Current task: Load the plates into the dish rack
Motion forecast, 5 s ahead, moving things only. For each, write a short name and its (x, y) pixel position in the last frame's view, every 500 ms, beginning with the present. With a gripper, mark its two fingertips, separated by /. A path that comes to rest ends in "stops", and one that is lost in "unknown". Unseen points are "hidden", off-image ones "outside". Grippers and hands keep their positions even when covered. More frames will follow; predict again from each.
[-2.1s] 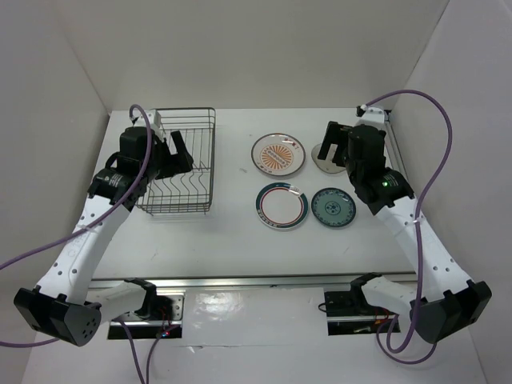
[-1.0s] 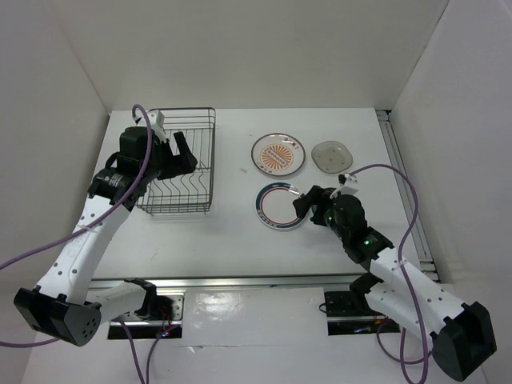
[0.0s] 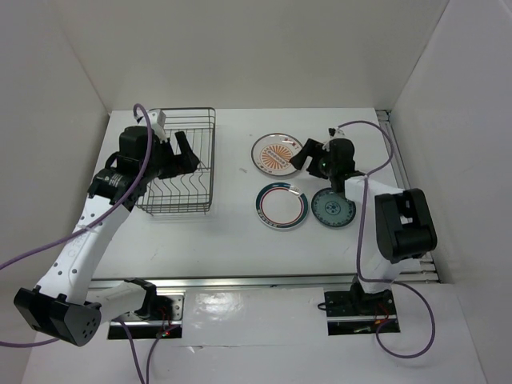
orange sunburst plate: (278, 154) (278, 154) (277, 154) (269, 152) (279, 146) (259, 143) (237, 156) (238, 153) (235, 157) (222, 161) (187, 151)
robot's left gripper: (171, 164)/(198, 159) (174, 163)/(201, 159) (175, 163)/(202, 159) (175, 163)/(201, 160) (179, 164)/(205, 162) (197, 166)/(219, 167) (202, 163)/(221, 165) (199, 164)/(220, 165) (203, 163)/(216, 164) (207, 163)/(208, 163) (164, 141)/(166, 141)
robot's right gripper: (291, 160)/(309, 166) (290, 166)/(307, 173) (288, 159)/(300, 165) (292, 157)/(292, 157) (302, 156)/(302, 156) (275, 138)/(275, 138) (265, 151)/(265, 151) (269, 143)/(269, 143) (262, 152)/(262, 152) (256, 157)/(264, 153) (260, 156)/(276, 154)

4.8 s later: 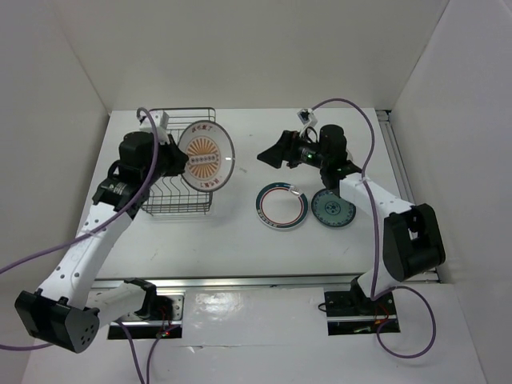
orange sunburst plate: (206, 156) (161, 143) (138, 145) (135, 148) (139, 156) (149, 166) stops
robot's left gripper: (185, 156)/(186, 156) (140, 144)/(142, 144) (119, 147)/(120, 147) (113, 146)/(114, 146) (122, 157)/(124, 157) (128, 159)/(133, 159) (116, 159)/(145, 156) (145, 130)/(173, 129) (183, 143)/(202, 145) (191, 142)/(206, 144) (190, 141)/(206, 144)
robot's right gripper: (258, 156)/(272, 153) (259, 159)/(274, 157) (253, 165)/(268, 163) (252, 166)/(267, 164) (252, 167)/(267, 164) (252, 166)/(267, 164) (255, 163)/(272, 161) (292, 167)/(317, 172) (329, 163)/(350, 177) (333, 196)/(352, 213) (333, 215)/(350, 233)

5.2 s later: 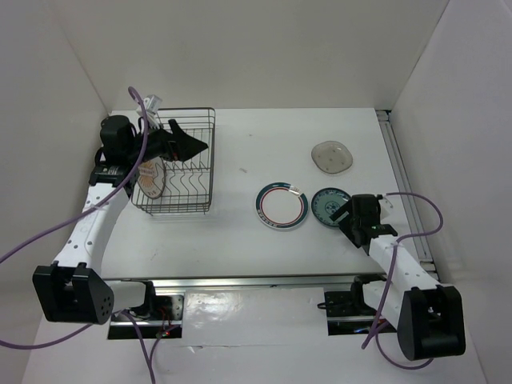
small teal patterned plate: (334, 207) (334, 207) (333, 207) (334, 204) (336, 196) (306, 176) (246, 176) (235, 167) (226, 160) (207, 151) (173, 145)
robot's left gripper: (191, 142)/(206, 144) (190, 142)/(206, 144) (186, 144)/(204, 144) (184, 144)/(202, 145) (190, 148)/(207, 148) (200, 150)/(212, 149) (210, 155)/(221, 155) (210, 158)/(220, 157) (214, 159)/(214, 159) (189, 145)/(191, 145) (155, 146)/(157, 146)
robot's right gripper: (334, 217)/(350, 234) (342, 216)/(353, 230) (346, 218)/(349, 223) (349, 219)/(349, 219) (360, 209)/(360, 209) (330, 185)/(330, 185) (263, 167)/(263, 167) (258, 163)/(258, 163) (253, 158)/(253, 158) (246, 160)/(262, 158) (258, 163)/(275, 161)

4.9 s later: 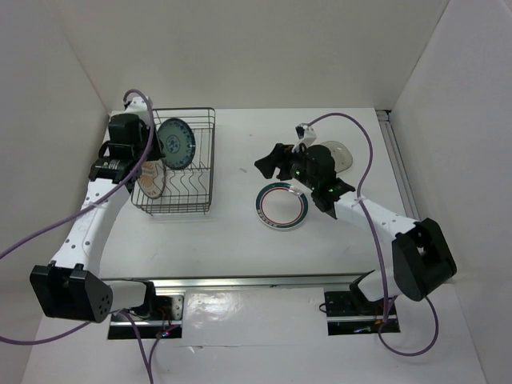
small teal patterned plate: (175, 143) (165, 151) (176, 160) (176, 162) (180, 167) (188, 172) stops
white plate with green and red rim: (282, 206) (282, 206) (282, 206) (282, 206) (282, 206) (282, 206) (282, 206) (282, 206) (282, 206) (280, 202) (277, 193)
robot's left gripper: (160, 143)/(162, 143) (149, 151)/(151, 151) (161, 159)/(164, 159) (161, 160)/(163, 160) (167, 164)/(169, 163) (166, 165)/(178, 163) (159, 155)/(188, 151) (161, 147)/(190, 144) (164, 143)/(192, 143) (165, 143)/(193, 144) (175, 146)/(202, 147)
robot's right gripper: (256, 162)/(273, 161) (272, 164)/(288, 164) (281, 162)/(297, 163) (283, 163)/(298, 164) (286, 162)/(301, 164) (287, 163)/(302, 164) (298, 172)/(317, 178) (306, 201)/(325, 211) (301, 210)/(315, 218) (298, 209)/(302, 210) (300, 200)/(300, 200)

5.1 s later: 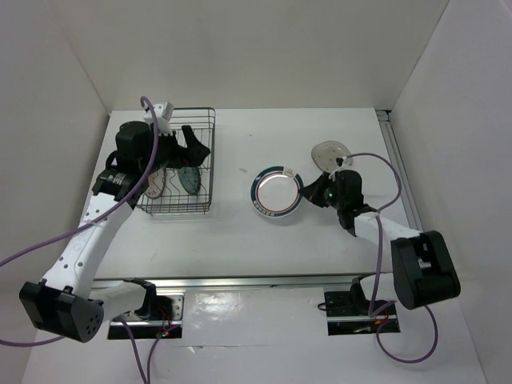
white plate with green and red rim: (277, 191) (258, 165) (238, 179) (234, 181) (197, 158) (149, 138) (149, 149) (157, 155) (162, 159) (166, 163) (169, 168)
robot's left gripper: (184, 148)/(209, 149) (206, 159)/(225, 160) (210, 159)/(224, 160) (219, 163)/(220, 163) (169, 138)/(171, 138) (121, 119)/(123, 119) (130, 134)/(131, 134) (141, 137)/(143, 138) (146, 140)/(147, 141) (149, 145)/(151, 145) (144, 146)/(160, 149)
robot's right gripper: (300, 190)/(300, 190) (280, 164)/(280, 164) (263, 171)/(263, 171) (259, 171)/(266, 170) (257, 173)/(271, 169) (258, 181)/(272, 176) stops

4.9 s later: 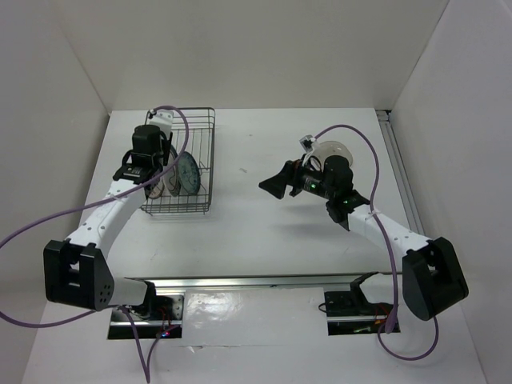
smoky glass plate: (332, 157) (332, 157) (332, 157) (332, 157) (330, 154) (328, 151) (290, 161) (249, 162) (244, 161) (233, 154) (197, 138)
robot's left gripper: (145, 146)/(159, 149) (143, 136)/(174, 138) (179, 140)/(207, 145) (180, 141)/(209, 146) (182, 144)/(210, 148) (179, 144)/(208, 147) (195, 149)/(221, 153) (206, 156)/(230, 159) (220, 160)/(229, 161) (217, 153)/(218, 153) (172, 141)/(174, 141)
robot's right gripper: (260, 183)/(273, 177) (281, 168)/(302, 170) (331, 162)/(348, 176) (341, 153)/(353, 169) (341, 158)/(348, 167) (345, 162)/(345, 162) (301, 153)/(301, 153) (267, 153)/(267, 153) (263, 150)/(263, 150) (254, 154)/(269, 148) (256, 156)/(274, 150)

